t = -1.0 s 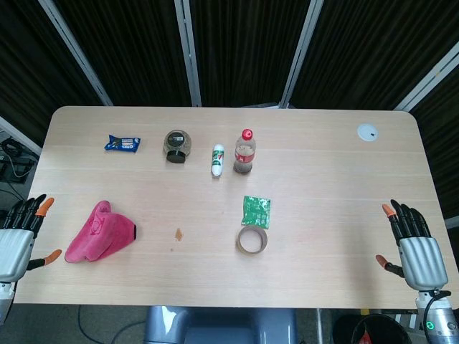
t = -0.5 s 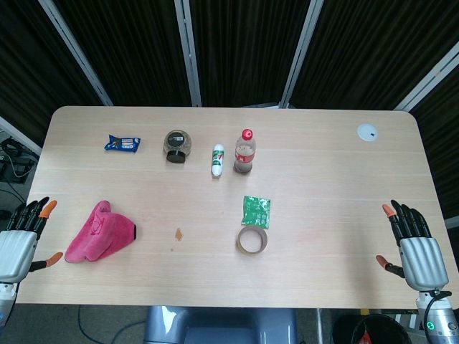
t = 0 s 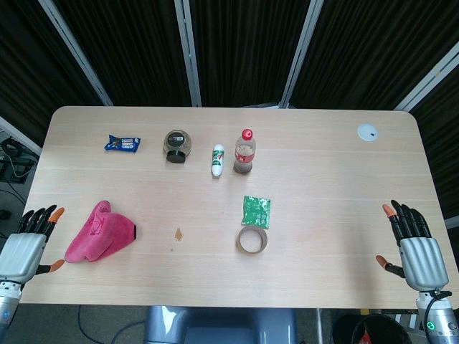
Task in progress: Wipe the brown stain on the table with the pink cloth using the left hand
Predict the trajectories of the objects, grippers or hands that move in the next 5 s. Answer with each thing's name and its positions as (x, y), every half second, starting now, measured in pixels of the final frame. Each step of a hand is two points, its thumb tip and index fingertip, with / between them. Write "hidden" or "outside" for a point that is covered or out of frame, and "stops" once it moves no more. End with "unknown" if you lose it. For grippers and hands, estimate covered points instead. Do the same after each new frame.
pink cloth: (101, 235) (101, 235) (101, 235) (104, 235) (108, 239) (129, 224) (166, 212) (186, 234) (188, 242) (153, 227) (139, 219)
left robot hand: (63, 261)/(63, 209) (77, 264)/(85, 214) (91, 253)/(102, 205) (96, 249)/(107, 206) (101, 244)/(110, 221) (126, 229)/(129, 208) (159, 218)/(161, 196) (181, 242)/(185, 222) (179, 254)/(184, 235) (134, 232)/(138, 213) (126, 226)/(128, 206)

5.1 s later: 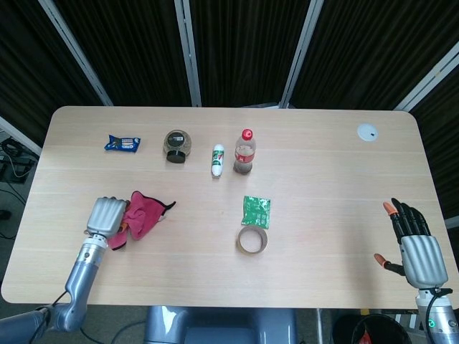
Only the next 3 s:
pink cloth: (138, 218) (170, 233) (184, 237) (165, 226) (134, 209) (121, 191) (123, 199)
left robot hand: (126, 225)/(128, 206) (173, 247)/(178, 227) (183, 251)/(189, 230) (154, 235)/(157, 215) (115, 212)/(115, 193) (105, 195)/(102, 169) (111, 201)/(104, 152)

